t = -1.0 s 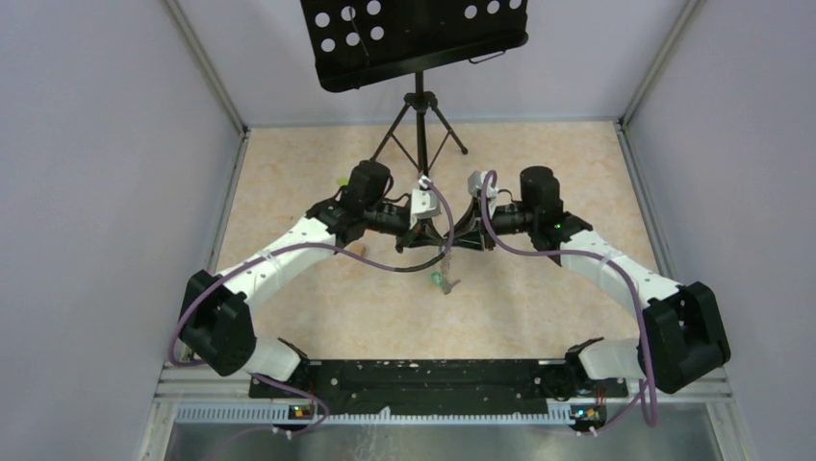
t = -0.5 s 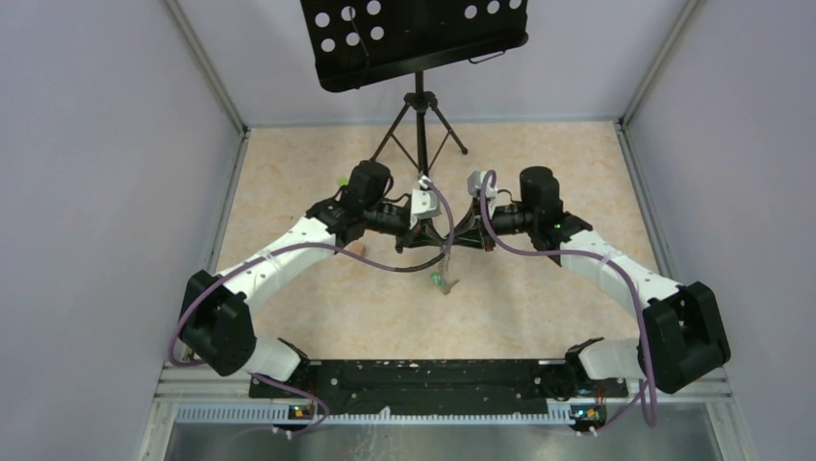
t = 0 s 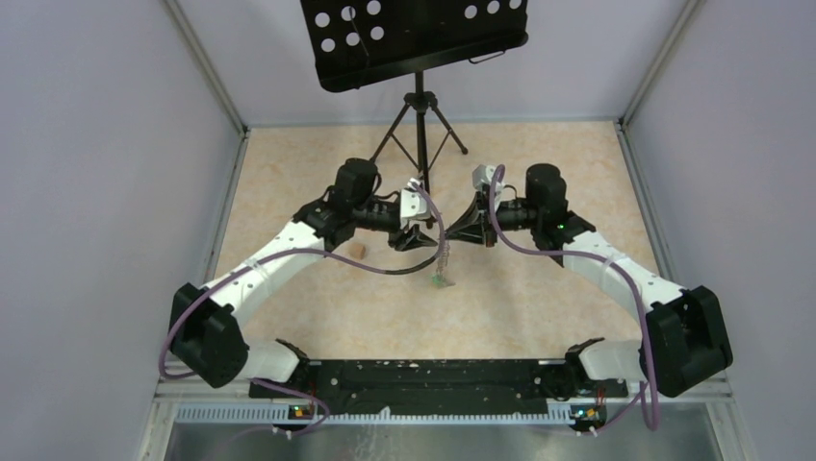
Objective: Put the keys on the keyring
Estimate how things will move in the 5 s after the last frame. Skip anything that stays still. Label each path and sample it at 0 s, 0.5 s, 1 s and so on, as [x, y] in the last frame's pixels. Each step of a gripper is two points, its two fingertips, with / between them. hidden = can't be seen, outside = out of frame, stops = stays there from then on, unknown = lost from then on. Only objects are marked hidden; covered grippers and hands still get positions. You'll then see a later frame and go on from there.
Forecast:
metal keyring plate: [444, 256] [441, 251] [442, 250] [447, 248] [448, 246] [445, 248] [442, 253] [436, 259] [424, 272] [417, 282] [417, 281]
robot's left gripper: [437, 224]/[437, 243] [439, 224]/[439, 234] [441, 228]/[441, 228] [446, 229]/[446, 229] [445, 227]/[445, 227] [443, 228]/[443, 228] [436, 228]/[436, 228] [415, 245]/[415, 245] [384, 285]/[384, 285] [377, 296]/[376, 299] [370, 266]/[372, 287]
robot's right gripper: [443, 234]/[443, 233] [441, 226]/[441, 225] [441, 219]/[441, 218] [442, 215]/[442, 214] [444, 214]/[444, 214] [445, 218]/[445, 218] [443, 222]/[443, 222] [446, 227]/[450, 220] [452, 223]/[456, 216] [454, 222]/[458, 215] [463, 217]/[471, 206]

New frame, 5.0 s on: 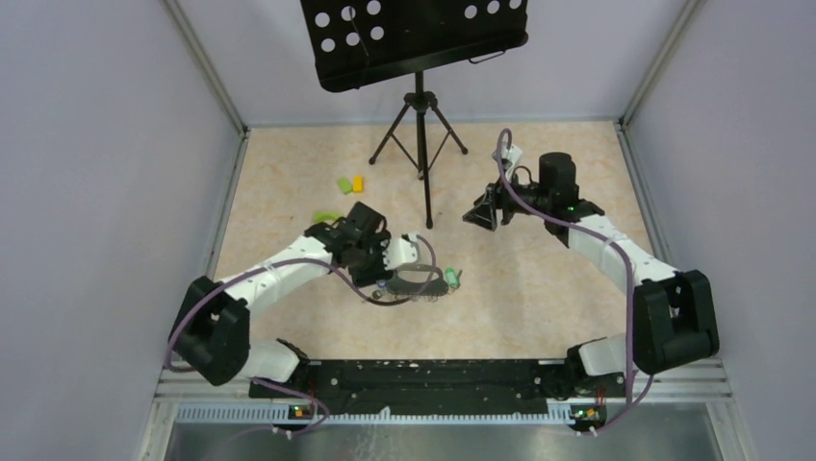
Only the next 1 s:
robot's left gripper: [368, 259]/[372, 282] [350, 202]/[373, 228] [330, 186]/[360, 204]
robot's right gripper: [464, 216]/[474, 203] [481, 203]/[507, 185] [495, 201]/[526, 183]

